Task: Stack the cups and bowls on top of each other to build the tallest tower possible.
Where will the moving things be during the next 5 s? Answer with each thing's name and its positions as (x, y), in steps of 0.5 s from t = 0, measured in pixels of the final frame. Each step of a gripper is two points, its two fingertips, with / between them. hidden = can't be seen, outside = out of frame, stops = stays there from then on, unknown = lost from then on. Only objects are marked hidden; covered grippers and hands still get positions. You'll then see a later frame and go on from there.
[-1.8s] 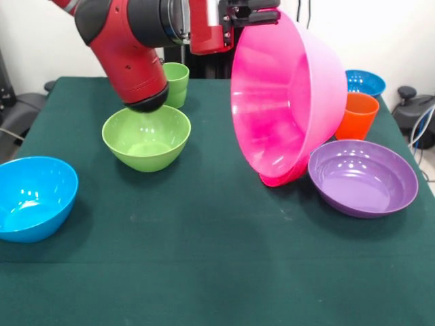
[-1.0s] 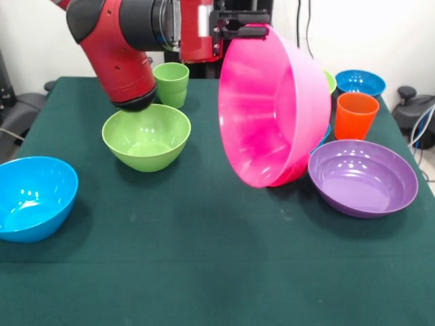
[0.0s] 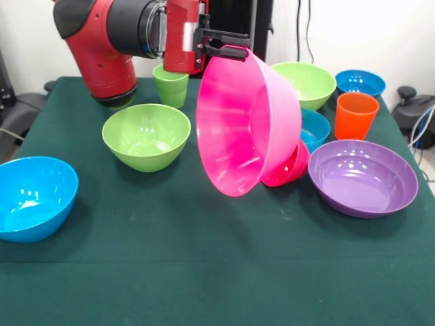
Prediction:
large pink bowl: (247, 120) (243, 120) (248, 103) (258, 85) (267, 73) (268, 77) (269, 75) (264, 78) (257, 104) (252, 141) (251, 144)
gripper: (247, 42)/(247, 42) (240, 42)/(240, 42) (241, 29)/(241, 29) (259, 4)/(259, 4) outside (264, 2)/(264, 2) (264, 1)/(264, 1) (272, 1)/(272, 1) (268, 1)/(268, 1) outside outside

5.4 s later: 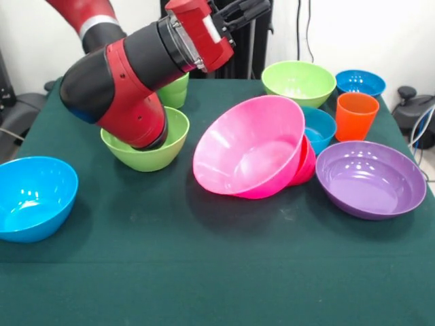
large pink bowl: (249, 147) (248, 148) (248, 151) (244, 157) (239, 163) stops
gripper: outside (249, 44)/(249, 44) (183, 70)/(183, 70) (127, 52)/(127, 52) (132, 60)/(132, 60) (185, 56)/(185, 56) (211, 59)/(211, 59) (210, 71)/(210, 71) (222, 92)/(222, 92) (205, 114)/(205, 114) (242, 138)/(242, 138)

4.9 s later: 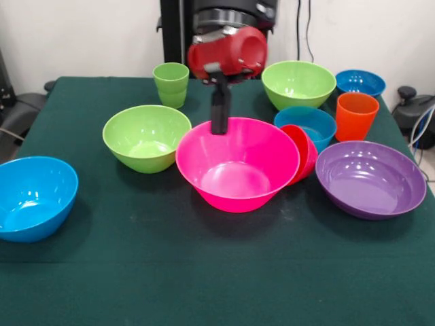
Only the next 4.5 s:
gripper: (219, 132)/(219, 132) (293, 134)/(293, 134) (311, 110)/(311, 110) (284, 69)/(284, 69) (249, 11)/(249, 11) outside outside outside outside outside

